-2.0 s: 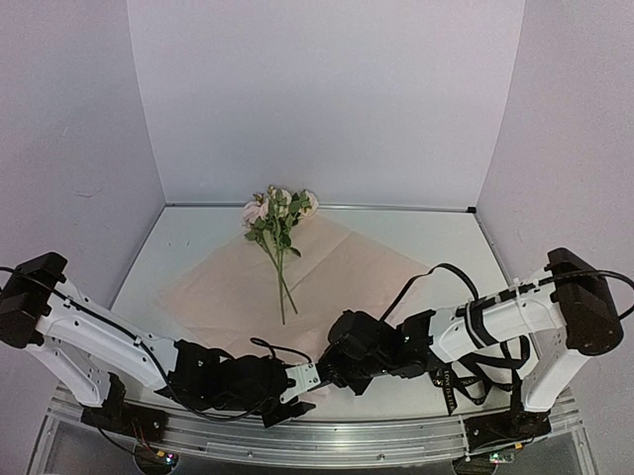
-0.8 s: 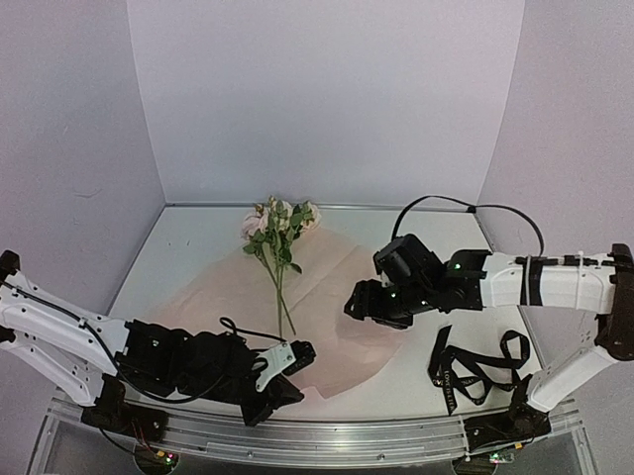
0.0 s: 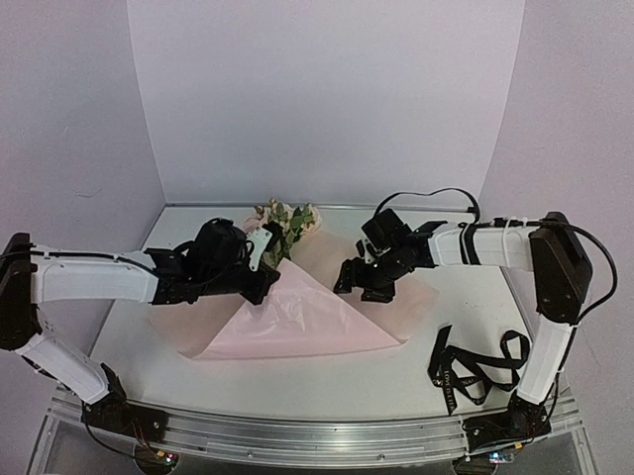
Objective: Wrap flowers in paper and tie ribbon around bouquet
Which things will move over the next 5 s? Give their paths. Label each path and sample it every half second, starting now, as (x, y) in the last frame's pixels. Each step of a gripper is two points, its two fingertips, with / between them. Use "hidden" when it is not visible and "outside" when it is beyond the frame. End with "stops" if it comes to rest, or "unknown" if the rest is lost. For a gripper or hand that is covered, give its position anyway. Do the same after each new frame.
left gripper: (280, 273)/(277, 277) (290, 256)/(287, 260) (303, 264)/(300, 268) (299, 268)/(296, 272) (298, 268)/(295, 272) (299, 268)/(297, 272) (295, 270)/(292, 275) (298, 334)/(295, 338) (297, 338)/(294, 342) (295, 341)/(292, 345) (297, 336)/(294, 341)
right gripper: (334, 291)/(362, 299) (348, 271)/(377, 280) (348, 296)/(381, 302) (332, 306)/(360, 307) (337, 331)/(357, 332) (340, 334)/(357, 336) (343, 332)/(358, 336) (349, 326)/(361, 330) (345, 329)/(358, 332) (336, 336)/(348, 343) (341, 345)/(353, 354)

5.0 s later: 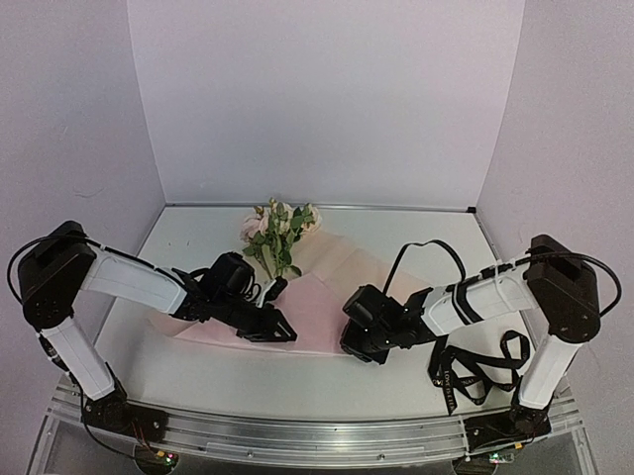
left gripper: (297, 335)/(294, 340) (265, 346)/(262, 351) (267, 326)/(264, 331) (245, 344)/(242, 349) (225, 337)/(222, 342) (223, 319)/(220, 324) (274, 316)/(271, 321) (304, 329)/(301, 334) (305, 332)/(302, 337) stops
right gripper: (342, 345)/(354, 354) (343, 345)/(355, 355) (344, 346)/(356, 355) (353, 347)/(364, 356) (371, 347)/(383, 357) (380, 343)/(395, 356) (372, 340)/(389, 356) (368, 340)/(384, 357) (370, 345)/(384, 360) (370, 344)/(376, 356) (385, 346)/(384, 355)

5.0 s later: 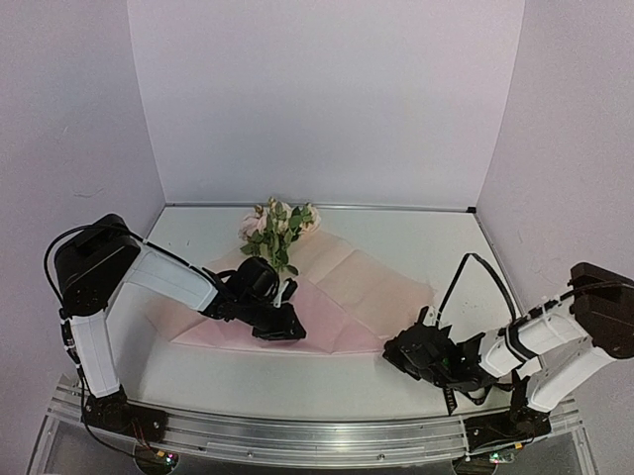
pink wrapping paper: (289, 302) (304, 302) (312, 303) (302, 305) (288, 308) (283, 308) (278, 312) stops
bunch of pink flowers: (278, 238) (285, 244) (289, 248) stops
left gripper: (306, 333)/(303, 338) (331, 337)/(328, 342) (350, 341)/(347, 346) (354, 342)/(351, 347) (307, 316)/(304, 321) (281, 347)/(278, 352) (281, 333)/(277, 338) (272, 278)/(262, 288) (282, 284)/(276, 292) (282, 287)/(277, 292) (282, 300)/(277, 303)
right gripper: (384, 346)/(383, 355) (401, 340)/(400, 347) (408, 330)/(406, 335) (387, 315)/(385, 321) (359, 312)/(357, 318) (330, 313)/(329, 319) (307, 329)/(307, 335) (298, 328)/(298, 333) (300, 327)/(301, 333) (315, 323)/(325, 328) (329, 332)/(340, 338)

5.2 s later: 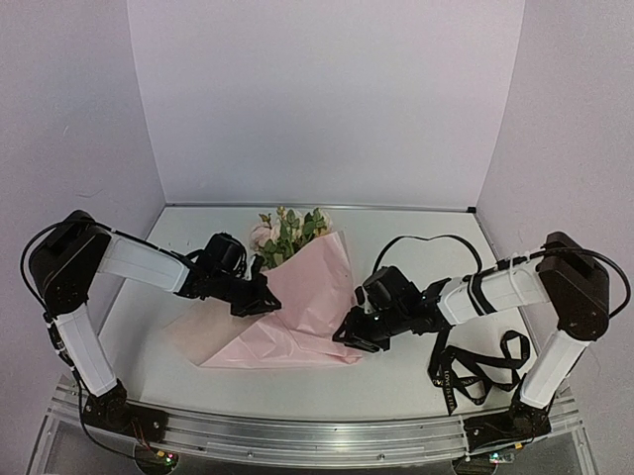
left gripper: (281, 305)/(277, 309) (289, 294)/(285, 298) (301, 304)/(297, 308) (313, 314)/(308, 318) (311, 322)/(306, 326) (305, 325)/(301, 330) (303, 326)/(299, 331) (299, 325)/(296, 330) (306, 322)/(302, 327) (306, 332)/(303, 336) (302, 339)/(299, 343)
right gripper: (333, 337)/(344, 343) (337, 334)/(350, 342) (334, 337)/(346, 346) (332, 340)/(342, 349) (334, 335)/(344, 344) (352, 341)/(359, 349) (361, 351)/(366, 357) (350, 357)/(355, 364) (339, 361)/(345, 367) (335, 362)/(341, 367) (333, 330)/(342, 337)

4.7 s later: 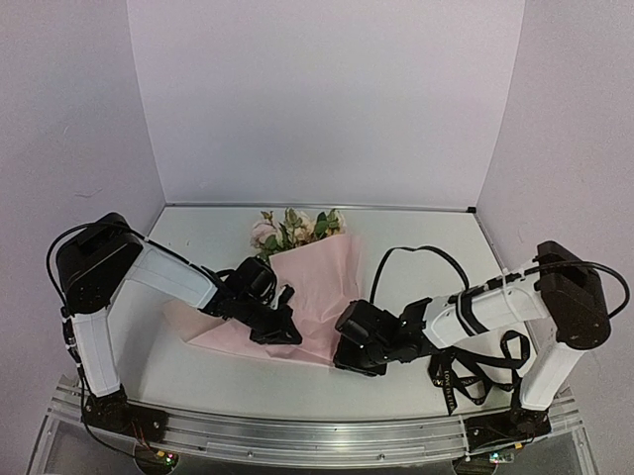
pink wrapping paper: (283, 306) (282, 306) (280, 302) (276, 300) (275, 300) (275, 300) (275, 301) (274, 301) (273, 302) (269, 304) (266, 306)
left gripper: (302, 339)/(299, 343) (302, 339)/(299, 343) (300, 335)/(298, 339) (300, 331)/(296, 336) (297, 314)/(290, 318) (294, 311)/(288, 315) (291, 309)/(285, 312) (288, 306)/(283, 310) (285, 303)/(279, 307) (278, 297)/(270, 302) (287, 301)/(281, 305)
right gripper: (334, 362)/(340, 367) (332, 309)/(343, 317) (336, 282)/(347, 294) (348, 261)/(369, 276) (329, 301)/(355, 308) (331, 304)/(354, 311) (333, 307)/(354, 313) (333, 309)/(351, 315) (319, 323)/(330, 330) (310, 338)/(319, 345) (306, 342)/(315, 350)

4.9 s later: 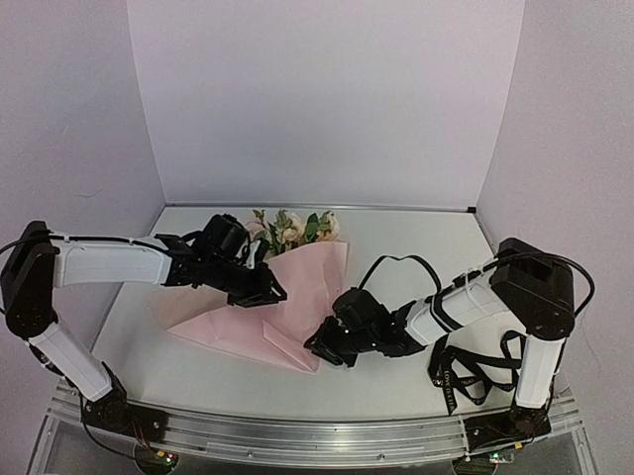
left gripper: (287, 296)/(280, 301) (288, 331)/(284, 335) stops
right gripper: (304, 344)/(312, 351) (316, 330)/(332, 341) (336, 260)/(352, 275) (339, 243)/(352, 254) (342, 246)/(349, 252) (342, 242)/(357, 250) (310, 264)/(328, 274) (306, 271)/(326, 284) (320, 266)/(341, 282) (320, 267)/(339, 285) (319, 267)/(337, 287)

